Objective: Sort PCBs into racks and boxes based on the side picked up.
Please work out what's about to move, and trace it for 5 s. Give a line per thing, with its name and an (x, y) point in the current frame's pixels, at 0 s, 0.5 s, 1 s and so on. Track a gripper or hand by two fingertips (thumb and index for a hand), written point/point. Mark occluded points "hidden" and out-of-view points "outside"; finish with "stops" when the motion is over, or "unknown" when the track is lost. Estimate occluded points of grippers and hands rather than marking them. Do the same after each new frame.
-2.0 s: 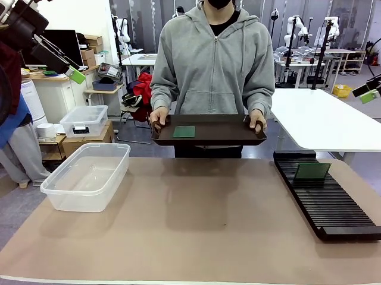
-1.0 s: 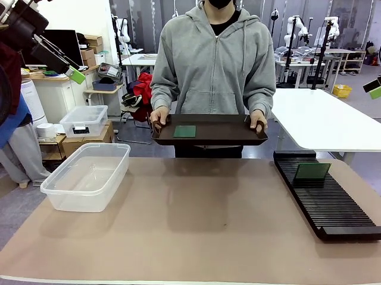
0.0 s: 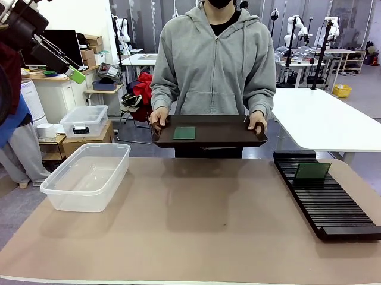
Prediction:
green circuit board: (185, 133) (179, 131) (179, 126) (163, 110) (148, 95) (150, 92) (157, 97) stops
dark brown tray: (209, 131) (204, 129) (205, 128) (205, 123) (204, 118) (206, 117) (211, 121) stops
hand on the left: (163, 125)/(159, 130) (197, 122)/(167, 129) (186, 123)/(166, 126) (169, 106)/(151, 109) (153, 88)/(136, 93) (155, 87)/(138, 92) (161, 91)/(145, 94) stops
hand on the right: (250, 129)/(257, 133) (244, 124)/(252, 128) (246, 122)/(254, 126) (243, 118)/(252, 121) (240, 113)/(250, 117) (243, 112)/(253, 116) (250, 118)/(260, 122) (250, 119)/(260, 123) stops
robot's left gripper: (82, 81)/(78, 70) (82, 81)/(78, 70) (82, 81)/(78, 70) (82, 81)/(78, 70) (82, 81)/(78, 70) (82, 81)/(78, 70) (82, 81)/(78, 70) (82, 81)/(78, 70) (82, 81)/(78, 70) (84, 83)/(76, 78) (96, 88)/(80, 97)

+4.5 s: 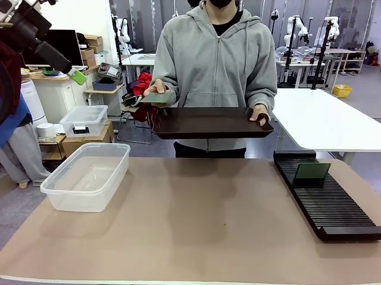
robot's left gripper: (84, 83)/(76, 78) (96, 88)/(80, 97) (109, 92)/(95, 106) (112, 89)/(99, 106) (122, 83)/(112, 108) (136, 88)/(127, 114) (149, 90)/(143, 116) (156, 93)/(152, 111) (154, 96)/(152, 108) (154, 102)/(154, 102) (153, 101)/(153, 102)

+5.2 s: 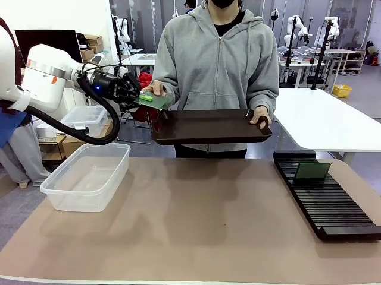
green circuit board: (152, 100) (151, 101) (151, 101) (151, 101) (151, 101) (147, 101) (126, 107) (105, 113) (89, 119) (92, 126) (93, 128)
hand on the left: (158, 94)/(143, 96) (157, 95)/(143, 96) (158, 97)/(144, 98) (159, 104)/(149, 107) (161, 112)/(154, 117) (163, 119)/(159, 125) (164, 120)/(159, 126) (165, 122)/(160, 127) stops
robot's left gripper: (153, 102)/(152, 103) (152, 102)/(152, 103) (152, 102)/(152, 103) (152, 102)/(152, 103) (152, 102)/(152, 103) (152, 102)/(152, 103) (135, 99)/(135, 100) (101, 104)/(101, 104) (88, 121)/(88, 121) (91, 128)/(91, 127) (93, 130)/(93, 130)

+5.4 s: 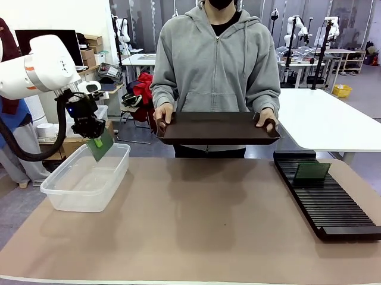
green circuit board: (100, 144) (100, 164) (101, 174) (102, 178) (101, 181) (101, 182) stops
robot's left gripper: (99, 148)/(99, 148) (98, 167)/(98, 167) (103, 180)/(102, 181) (107, 180)/(98, 181) (103, 170)/(85, 172) (101, 160)/(81, 160) (102, 160)/(82, 160) (102, 160)/(82, 160) (102, 160)/(82, 160) (85, 138)/(70, 138) (57, 102)/(56, 104)

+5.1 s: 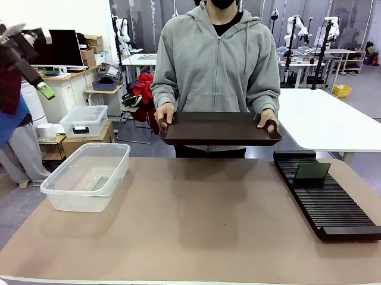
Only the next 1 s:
robot's left gripper: (51, 98)/(53, 99) (47, 81)/(50, 79) (52, 81)/(54, 79)

